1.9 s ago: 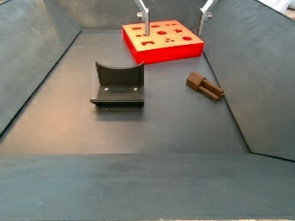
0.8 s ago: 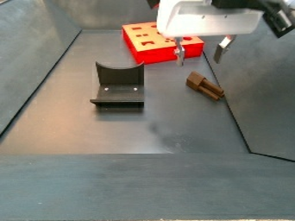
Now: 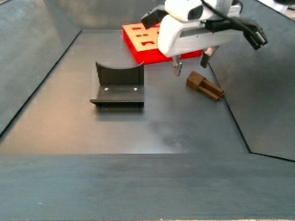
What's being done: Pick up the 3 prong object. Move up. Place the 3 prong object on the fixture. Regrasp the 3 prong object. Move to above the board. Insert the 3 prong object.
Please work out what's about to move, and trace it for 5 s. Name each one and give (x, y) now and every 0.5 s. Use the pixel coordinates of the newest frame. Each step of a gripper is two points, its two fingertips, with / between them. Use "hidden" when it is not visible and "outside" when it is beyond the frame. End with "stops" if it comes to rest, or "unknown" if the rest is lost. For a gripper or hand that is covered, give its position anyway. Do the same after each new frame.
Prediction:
brown three-prong object: (205, 86) (205, 86) (205, 86) (206, 86) (208, 86) (208, 86) (208, 85) (210, 78) (213, 67) (216, 57) (220, 44)
gripper: (178, 74)/(201, 67) (182, 80)/(202, 71) (191, 85)/(210, 76) (191, 85)/(210, 76) (194, 84)/(203, 80) (193, 84)/(202, 80) (192, 83)/(201, 79) (193, 75)/(202, 71) (194, 66)/(204, 62) (196, 56)/(206, 53) (198, 45)/(209, 42)

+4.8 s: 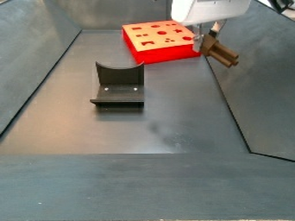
brown three-prong object: (218, 50) (223, 34) (227, 17) (206, 13) (187, 9) (168, 16) (149, 24) (130, 29) (118, 39) (119, 61) (119, 78)
gripper: (197, 50)/(207, 47) (200, 37)/(211, 34) (203, 20)/(215, 18) (188, 12)/(203, 12) (174, 8)/(191, 10) (160, 7)/(177, 9) (142, 18)/(159, 19) (122, 20)/(139, 22) (108, 20)/(125, 21) (111, 48)/(127, 48) (111, 64)/(126, 64)

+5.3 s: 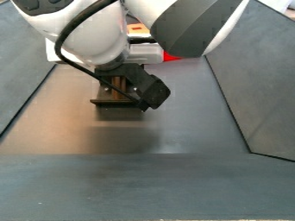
gripper: (111, 64)/(126, 64) (100, 58)/(133, 58) (94, 30)/(132, 30) (95, 7)/(133, 6) (97, 7)/(135, 4) (97, 9)/(135, 5) (97, 10)/(136, 6) (97, 8)/(138, 6) (97, 6)/(138, 4) (96, 6)/(138, 2) (100, 23)/(140, 19)

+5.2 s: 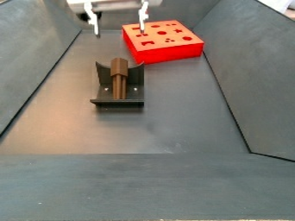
brown three-prong object: (119, 78) (119, 78) (119, 78) (123, 73) (127, 66) (135, 43) (141, 17) (146, 1) hidden hidden hidden
gripper: (102, 36)/(141, 32) (104, 58)/(140, 55) (105, 74)/(139, 72) (111, 75)/(132, 74) (120, 63)/(136, 61) (127, 42)/(144, 38) (132, 16)/(150, 12) outside outside outside outside

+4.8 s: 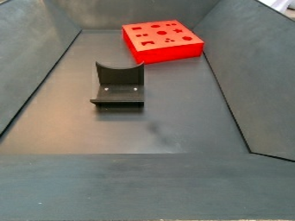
brown three-prong object: hidden hidden hidden hidden (175, 1) (174, 2) (173, 10) (172, 19) (170, 24) (167, 28) (165, 32)
gripper: outside outside outside outside outside outside (168, 5)/(179, 7) (166, 14)/(177, 17) (165, 18)/(175, 21) (160, 24)/(170, 27) (160, 29)/(169, 32)

